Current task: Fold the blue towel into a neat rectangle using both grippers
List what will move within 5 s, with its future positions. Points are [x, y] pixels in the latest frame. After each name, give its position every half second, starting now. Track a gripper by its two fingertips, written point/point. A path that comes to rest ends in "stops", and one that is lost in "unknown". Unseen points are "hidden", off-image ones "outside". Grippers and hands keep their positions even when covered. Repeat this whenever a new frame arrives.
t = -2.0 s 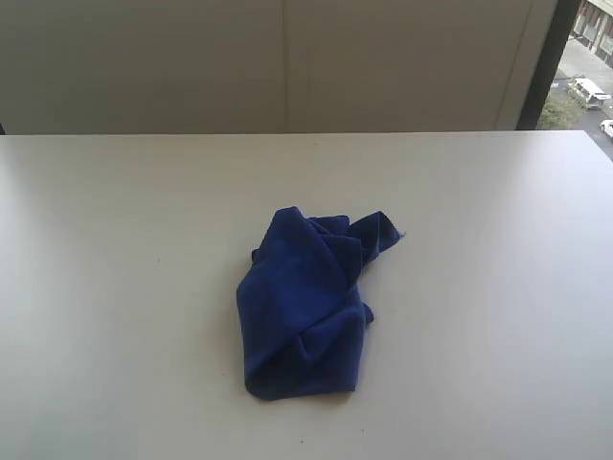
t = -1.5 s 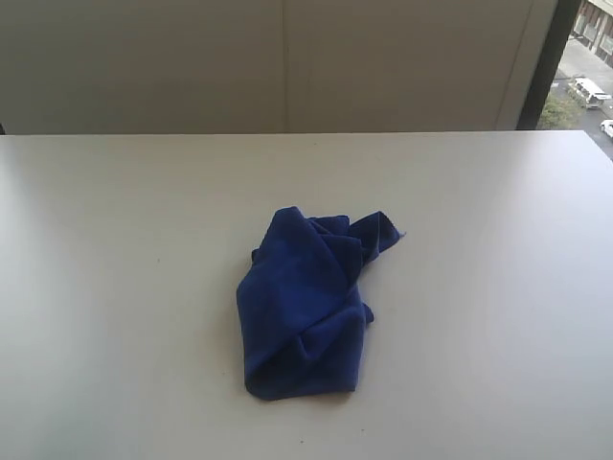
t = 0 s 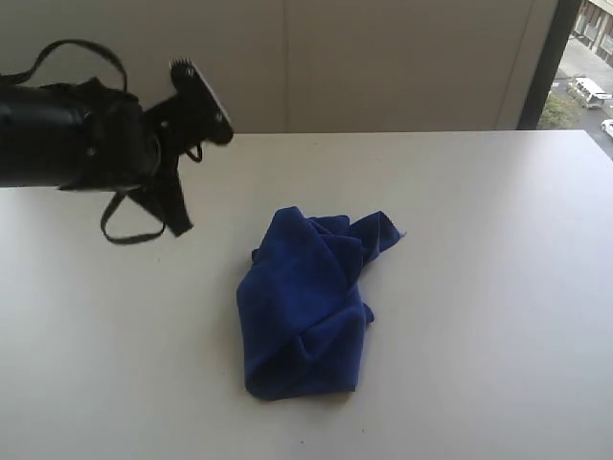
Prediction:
blue towel: [306, 302] [306, 302] [306, 303] [274, 302] [234, 299] [232, 298] [239, 296] [260, 316] [289, 299] stops
robot's left gripper: [180, 148]/[183, 151] [350, 237]/[357, 244] [365, 238]/[391, 258] [349, 148]/[352, 152] [188, 122]/[191, 126] [223, 59]/[225, 63] [234, 108]/[236, 112] [327, 140]/[329, 144] [324, 59]/[326, 64] [321, 51]/[323, 56] [319, 73]/[321, 78]
robot's right gripper: outside outside outside outside outside outside outside outside [377, 271]/[412, 240] [331, 306]/[372, 261] [312, 316]/[353, 265]

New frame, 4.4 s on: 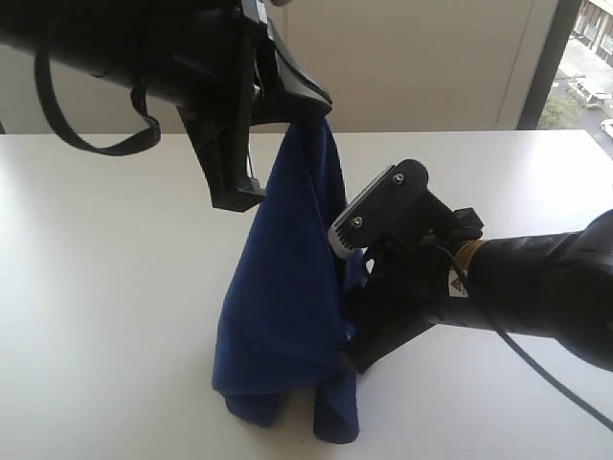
blue towel: [290, 297] [289, 300] [289, 303] [306, 300] [374, 283] [442, 267] [498, 253] [510, 249] [516, 245] stops
robot's left gripper: [321, 51]/[323, 56] [318, 71]/[320, 76] [317, 79]/[319, 84] [318, 77]/[320, 82] [309, 88]/[311, 93] [252, 155]/[270, 195] [317, 226]/[336, 262] [352, 261]/[375, 316] [339, 258]/[381, 306] [325, 252]/[361, 283] [341, 285]/[369, 310]
robot's right gripper: [332, 304]/[373, 258] [315, 308]/[357, 258] [335, 317]/[373, 273] [363, 345]/[388, 313] [399, 339]/[400, 338] [562, 73]/[564, 72] outside outside stops

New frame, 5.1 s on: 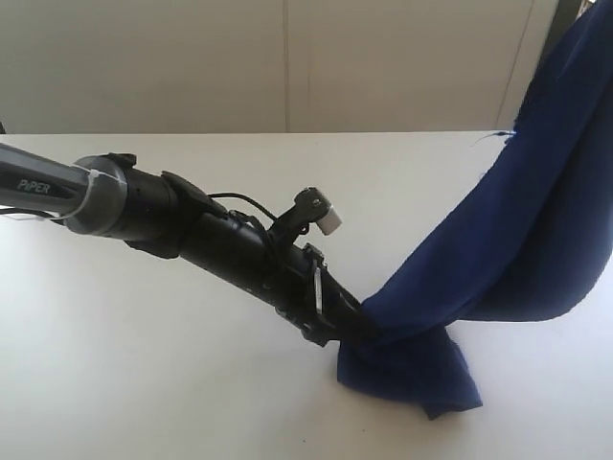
blue towel: [516, 244] [511, 246] [477, 233] [509, 240] [508, 244] [512, 241] [516, 248] [516, 247] [515, 246] [460, 220] [348, 270]
robot's left gripper: [345, 288]/[370, 310] [353, 300]/[354, 301] [293, 195]/[294, 198] [322, 288]/[334, 333] [380, 183]/[407, 219] [341, 229]/[344, 234] [316, 279]/[335, 313] [325, 284]/[341, 307] [336, 264]/[338, 267] [242, 114]/[245, 118] [37, 93]/[41, 99]
robot's right gripper: outside outside outside outside outside outside outside outside outside outside [603, 38]/[604, 37]

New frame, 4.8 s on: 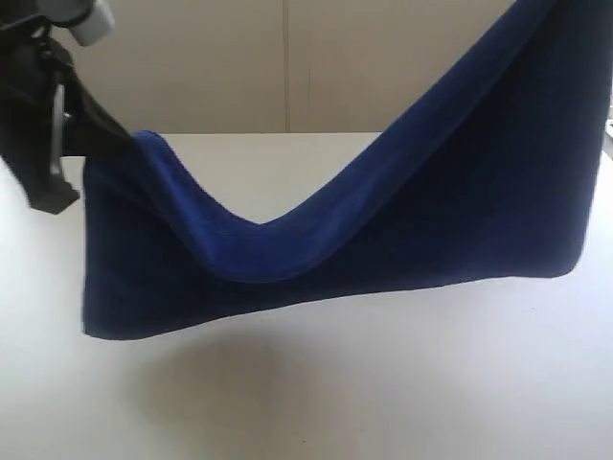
blue towel: [397, 211] [273, 359] [272, 341] [271, 322] [263, 313] [258, 312] [258, 312] [252, 317] [242, 323] [235, 329] [235, 329]
robot's left gripper: [116, 97]/[119, 102] outside outside [22, 182]/[27, 185] [53, 168]/[85, 179] [47, 168]/[88, 176] [118, 260]/[121, 261] [104, 301]/[107, 302] [83, 307]/[86, 308] [53, 232]/[56, 233] [58, 196]/[61, 197]
robot's right gripper: outside [593, 144]/[594, 144] outside [525, 186]/[526, 186] [464, 183]/[498, 175] [457, 172]/[501, 157] [463, 191]/[525, 170] [467, 191]/[535, 174] [489, 266]/[532, 253] [468, 307]/[469, 307] [368, 288]/[368, 288]

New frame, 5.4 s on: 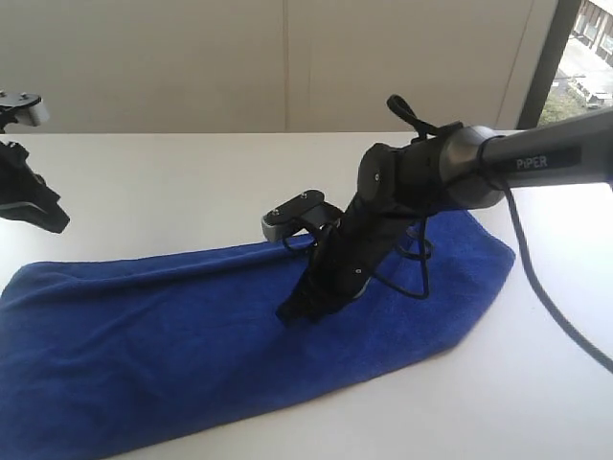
blue towel: [235, 329] [236, 332] [239, 334] [239, 334] [237, 335] [229, 337] [220, 339] [214, 340] stops
robot's left gripper: [63, 201]/[66, 201] [88, 236]/[90, 236] [108, 228]/[110, 228] [159, 222]/[161, 222] [216, 240]/[218, 240] [214, 242]/[216, 243] stops
robot's right gripper: [313, 320]/[313, 320] [343, 349]/[343, 349] [372, 239]/[372, 239] [513, 236]/[536, 233] [491, 265]/[522, 263] [488, 261]/[490, 261] [377, 225]/[378, 224] [299, 242]/[333, 227] [334, 267]/[368, 248] [348, 257]/[384, 251] [331, 272]/[363, 269]

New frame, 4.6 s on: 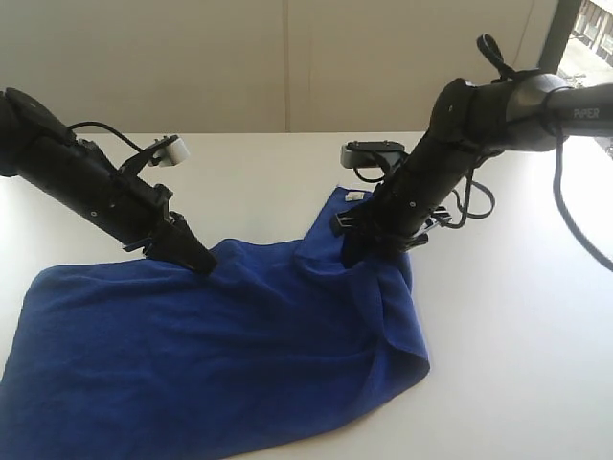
blue towel: [214, 340] [214, 340] [214, 340] [214, 340] [214, 340] [214, 340] [219, 339] [242, 338] [262, 336] [276, 335] [276, 335]
robot's left gripper: [213, 245]/[215, 245] [213, 245]/[215, 245] [213, 245]/[215, 245] [213, 247]/[215, 247] [213, 247]/[215, 247] [214, 250]/[215, 250] [214, 252]/[215, 252] [214, 252]/[215, 252] [214, 252]/[215, 252] [170, 230]/[172, 231] [85, 231]/[88, 231]
robot's right gripper: [343, 262]/[377, 257] [320, 268]/[352, 268] [333, 265]/[364, 260] [334, 268]/[366, 265] [340, 261]/[356, 260] [359, 245]/[359, 245] [438, 223]/[438, 223] [551, 286]/[551, 286] [610, 311]/outside [607, 276]/outside [537, 235]/[542, 235]

